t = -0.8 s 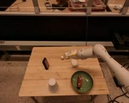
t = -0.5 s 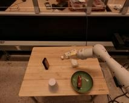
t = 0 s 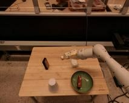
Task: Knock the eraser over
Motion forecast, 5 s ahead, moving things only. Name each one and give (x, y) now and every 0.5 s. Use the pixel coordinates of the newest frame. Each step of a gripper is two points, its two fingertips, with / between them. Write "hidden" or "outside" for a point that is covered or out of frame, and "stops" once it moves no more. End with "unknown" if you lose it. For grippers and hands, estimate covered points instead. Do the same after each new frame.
robot's right gripper: (70, 57)/(69, 56) (70, 57)/(69, 56) (70, 57)/(69, 56) (69, 57)/(68, 55) (61, 57)/(60, 56) (56, 56)/(55, 55) (54, 54)/(53, 54) (50, 56)/(49, 55) (46, 57)/(45, 56) (44, 57)/(43, 56) (44, 59)/(43, 59)

